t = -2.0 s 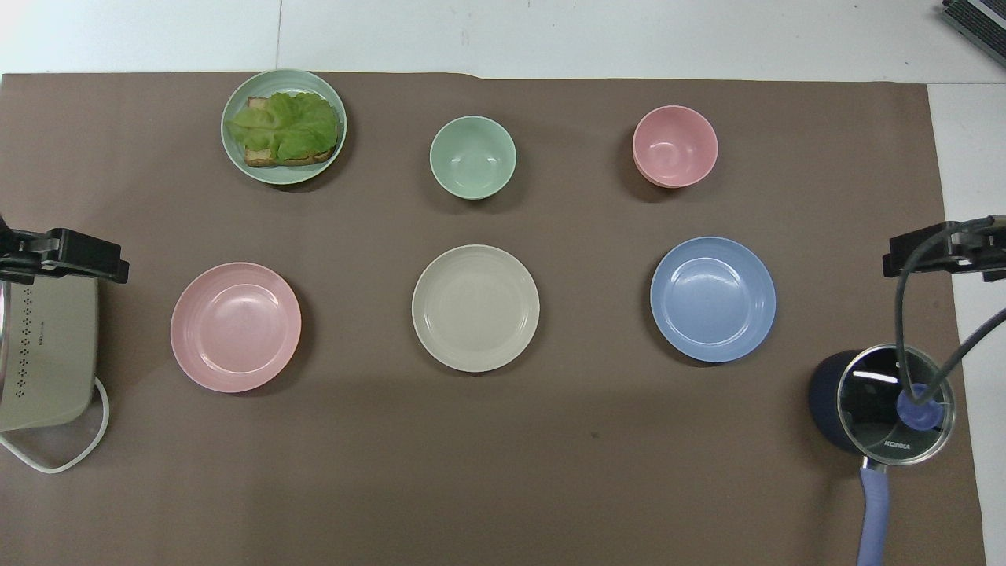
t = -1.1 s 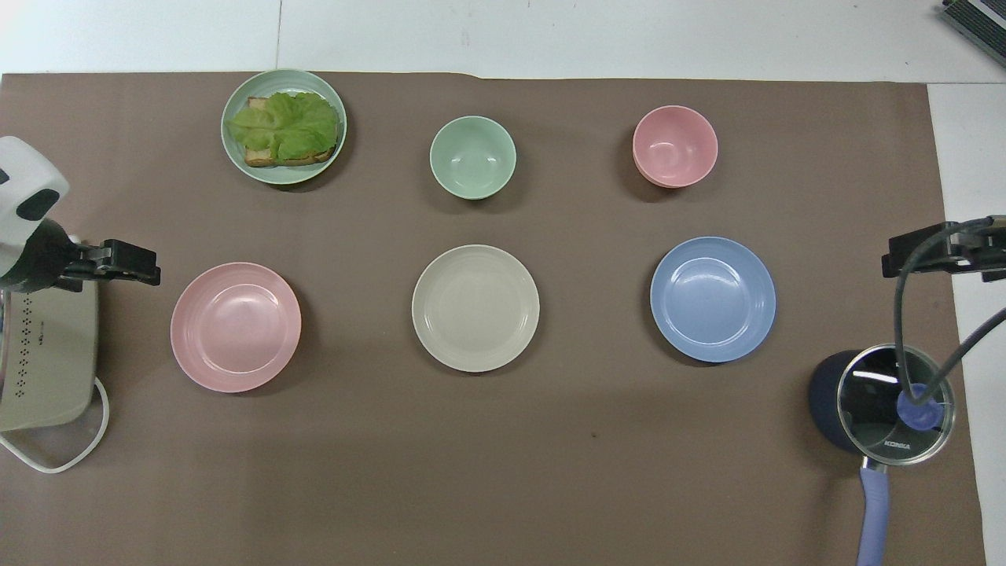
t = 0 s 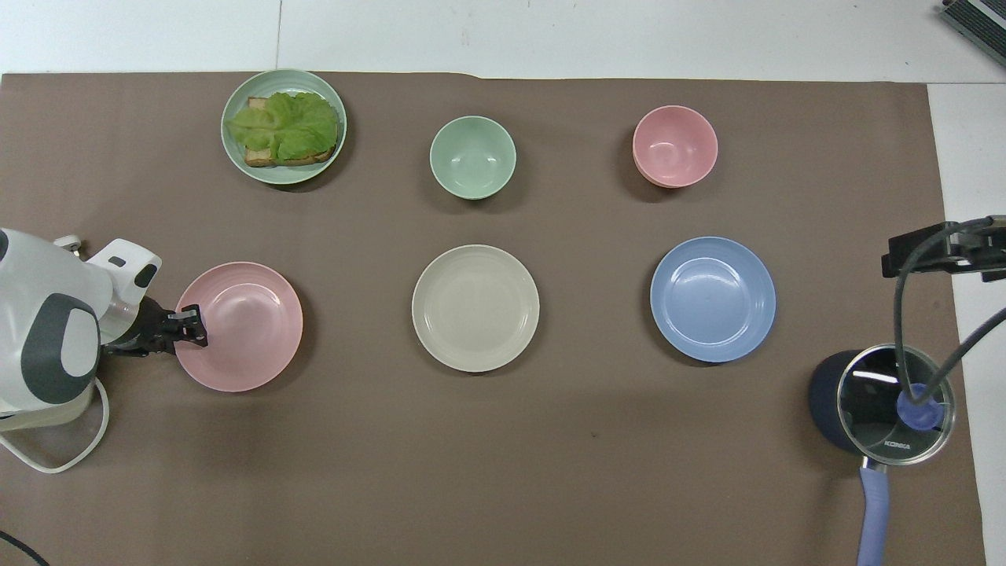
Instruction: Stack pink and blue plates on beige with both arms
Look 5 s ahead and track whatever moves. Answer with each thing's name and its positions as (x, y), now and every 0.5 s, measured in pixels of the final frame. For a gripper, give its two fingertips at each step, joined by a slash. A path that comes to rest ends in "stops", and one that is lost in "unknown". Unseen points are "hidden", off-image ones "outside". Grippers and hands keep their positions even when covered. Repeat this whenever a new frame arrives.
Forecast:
pink plate: (237, 327) (245, 315) (282, 293) (389, 304) (453, 305) (469, 306) stops
robot's left gripper: (202, 338)/(176, 347) (171, 328)/(168, 329) (213, 308)/(210, 309) (328, 308)/(324, 309) (398, 305)/(395, 306) (417, 302)/(394, 304) (391, 285)/(336, 294) (256, 255)/(188, 261) (166, 244)/(82, 245) stops
robot's right gripper: (985, 270)/(891, 266) (986, 270)/(891, 266) (986, 270)/(892, 266) (986, 270)/(892, 266) (986, 270)/(892, 266) (986, 270)/(892, 266) (986, 272)/(892, 268) (987, 273)/(893, 269) (987, 256)/(893, 252) (903, 250)/(826, 246) (822, 266)/(763, 265)

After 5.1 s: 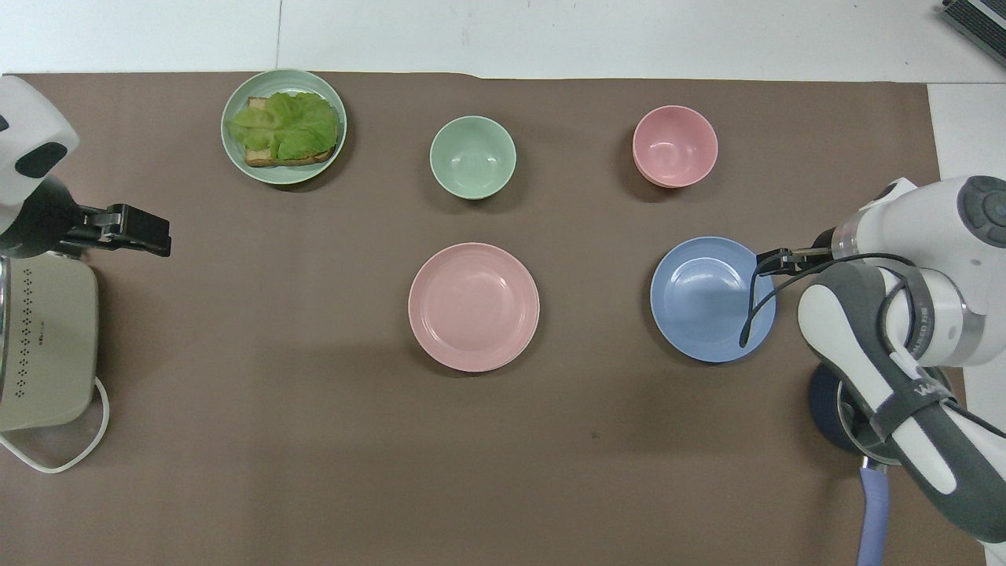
blue plate: (712, 299) (712, 299) (709, 297) (695, 285) (633, 266) (534, 262) (488, 273) (474, 297) (470, 307) stops
robot's right gripper: (821, 269)/(764, 269) (792, 289)/(754, 291) (768, 289)/(766, 289) (770, 284)/(768, 284) (714, 262)/(712, 262) (595, 270)/(593, 269) (553, 283)/(551, 282) (543, 308)/(542, 308) (535, 317)/(533, 316) (554, 311)/(519, 303) (669, 266)/(612, 250)

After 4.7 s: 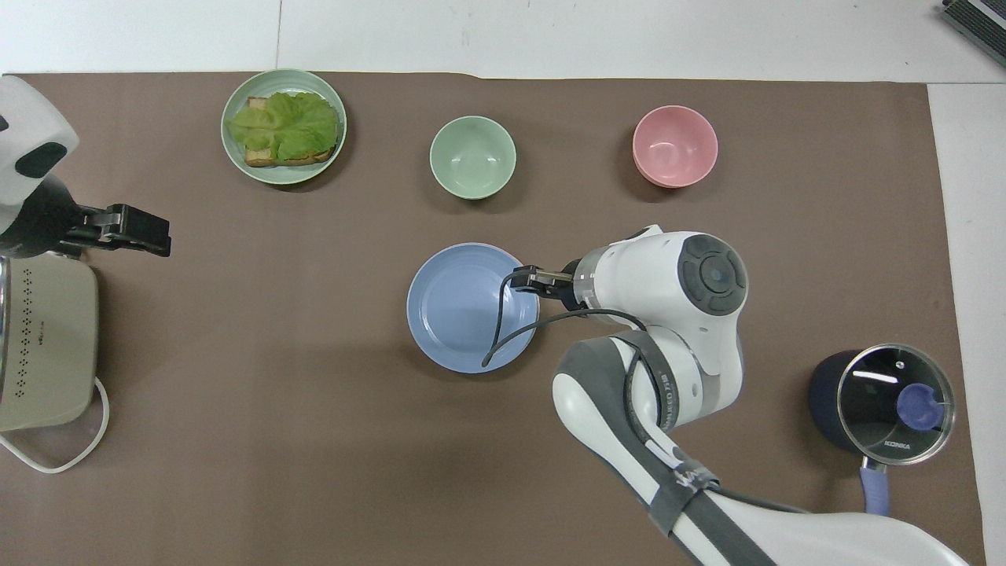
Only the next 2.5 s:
robot's right gripper: (571, 297)/(525, 286) (725, 260)/(663, 242) (905, 271)/(828, 249) (976, 262)/(881, 245) (965, 259)/(871, 244) (957, 272)/(864, 261)

